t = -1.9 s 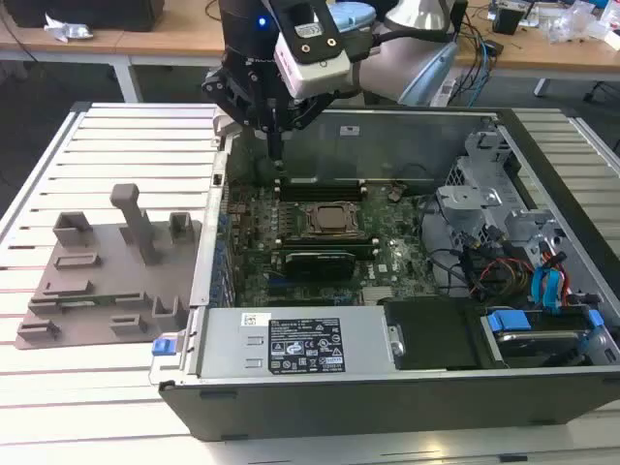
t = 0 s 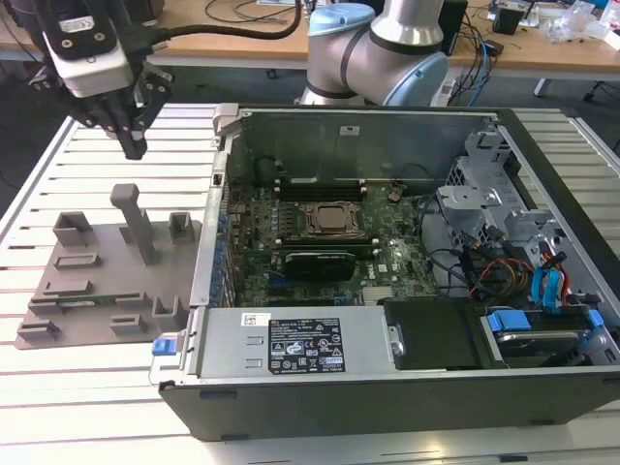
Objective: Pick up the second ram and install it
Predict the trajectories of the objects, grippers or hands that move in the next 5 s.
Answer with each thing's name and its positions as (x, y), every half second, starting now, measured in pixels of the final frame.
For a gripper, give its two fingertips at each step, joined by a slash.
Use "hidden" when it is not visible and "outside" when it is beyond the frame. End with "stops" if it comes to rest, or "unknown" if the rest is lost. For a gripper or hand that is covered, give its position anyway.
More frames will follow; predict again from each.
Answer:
gripper: (137, 153)/(137, 153) (105, 154)/(105, 154) (75, 154)/(75, 154) (54, 154)/(54, 154) (30, 154)/(30, 154) (3, 154)/(3, 154) outside outside outside (7, 155)/(7, 155) (15, 157)/(15, 157)

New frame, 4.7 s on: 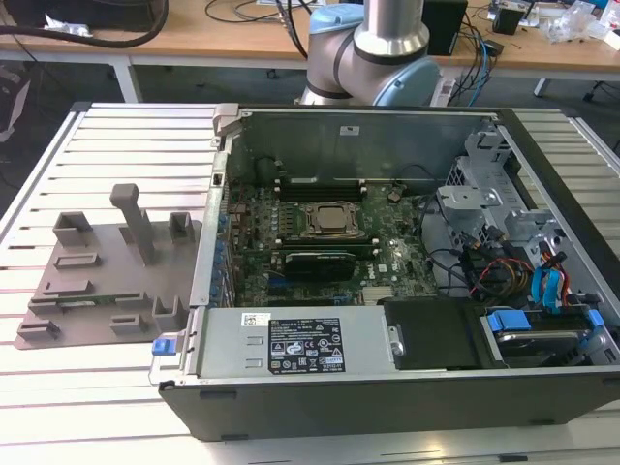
gripper: (15, 155)/(15, 155) (11, 164)/(11, 164) (30, 178)/(30, 178) (42, 185)/(42, 185) stops

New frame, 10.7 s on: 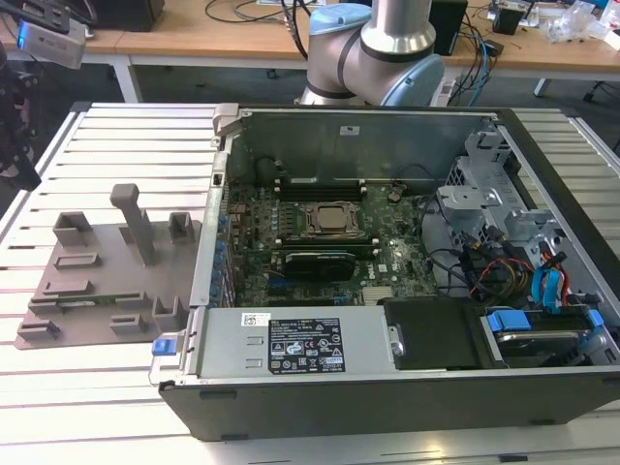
gripper: (32, 184)/(32, 184) (32, 184)/(32, 184) (32, 184)/(32, 184) (32, 184)/(32, 184) (37, 178)/(27, 191) (41, 184)/(32, 197) (45, 190)/(36, 203) (47, 194)/(38, 207) (50, 199)/(41, 212) (53, 204)/(45, 217) (56, 208)/(48, 221)

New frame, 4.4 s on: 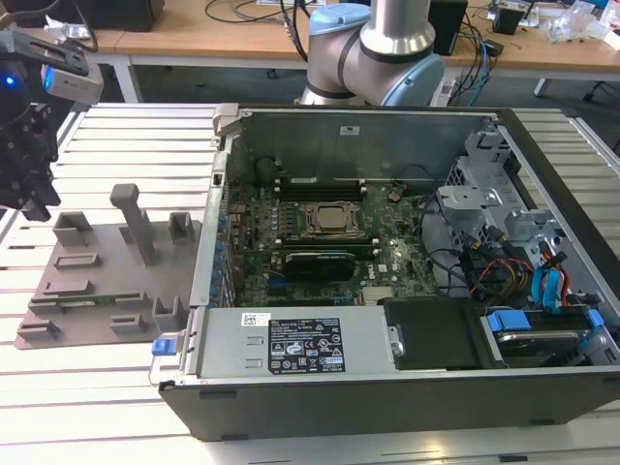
gripper: (53, 203)/(44, 216) (56, 208)/(47, 221) (58, 212)/(50, 225) (61, 216)/(53, 229) (63, 220)/(56, 233) (66, 225)/(59, 237) (68, 228)/(61, 241) (71, 232)/(63, 245) (73, 236)/(66, 249) (75, 240)/(68, 252) (78, 243)/(71, 256)

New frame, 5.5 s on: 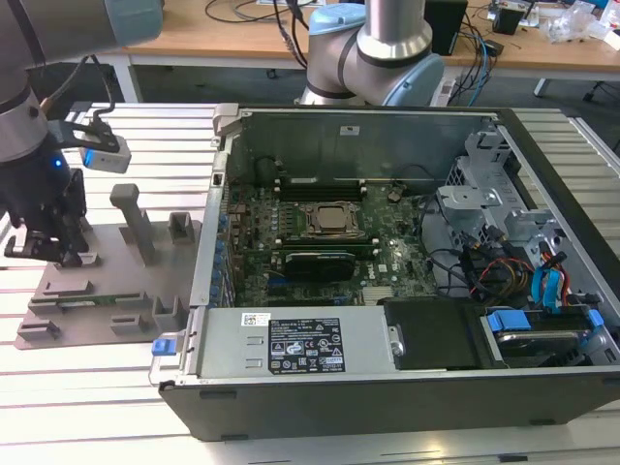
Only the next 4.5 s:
green RAM stick: (88, 301) (88, 301) (88, 301) (88, 301) (88, 301) (88, 301) (87, 301) (85, 299) (82, 292) (78, 286)
gripper: (81, 251)/(75, 263) (83, 273)/(78, 286) (86, 288)/(81, 302) (90, 294)/(86, 307) (88, 299)/(87, 302) (88, 299)/(87, 301) (88, 299)/(87, 301) (85, 295)/(85, 297) (81, 289)/(80, 291) (76, 283)/(76, 285)

